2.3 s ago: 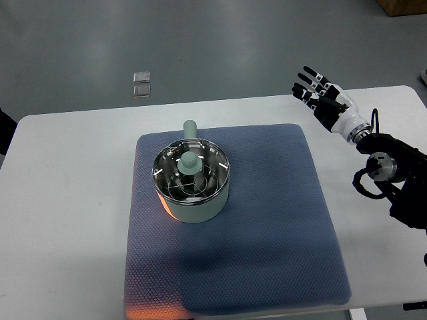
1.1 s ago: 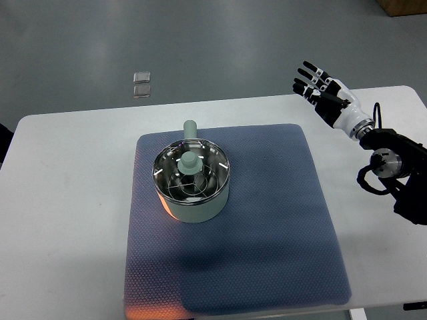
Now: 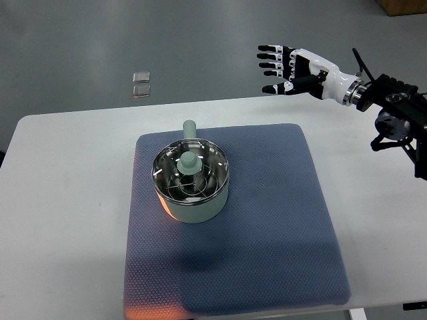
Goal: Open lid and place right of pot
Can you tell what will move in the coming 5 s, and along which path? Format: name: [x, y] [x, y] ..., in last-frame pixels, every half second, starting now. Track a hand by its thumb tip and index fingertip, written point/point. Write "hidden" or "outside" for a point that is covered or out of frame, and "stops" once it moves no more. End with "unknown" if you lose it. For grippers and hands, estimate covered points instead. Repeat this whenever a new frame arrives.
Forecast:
white and black robot hand: [263, 89]/[259, 65] [243, 106]/[215, 68] [226, 121]/[180, 80] [211, 139]/[158, 108] [207, 159]/[152, 137] [201, 171]/[151, 159] [206, 169]/[159, 159] [206, 166]/[165, 158] [205, 161]/[170, 158] [200, 162]/[171, 160] [197, 162]/[172, 162]

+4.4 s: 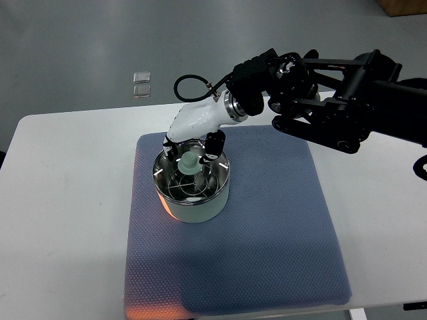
glass lid with green knob: [191, 171] [191, 171] [191, 171] [191, 171] [191, 171] [190, 170] [190, 170] [189, 170] [188, 168] [187, 164] [186, 157]
white and black robot hand: [200, 162]/[171, 160] [197, 161]/[173, 162] [195, 165]/[170, 164] [197, 164]/[173, 163] [198, 163]/[175, 161] [195, 160]/[175, 159] [195, 160]/[175, 159] [194, 161]/[174, 161] [192, 158]/[174, 160] [191, 152]/[174, 155] [190, 143]/[173, 146]

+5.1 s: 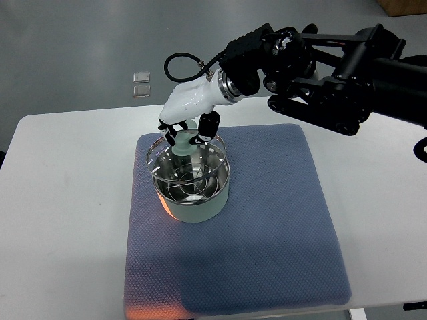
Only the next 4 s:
glass lid with green knob: [186, 155] [209, 134] [250, 138] [276, 148] [277, 162] stops
white and black robot hand: [190, 141]/[173, 145] [214, 121]/[197, 121] [255, 126]/[240, 125] [281, 138]/[267, 135] [287, 155]/[262, 144] [290, 153]/[250, 127] [278, 113]/[254, 73] [271, 71]/[278, 29] [278, 69]/[296, 42]

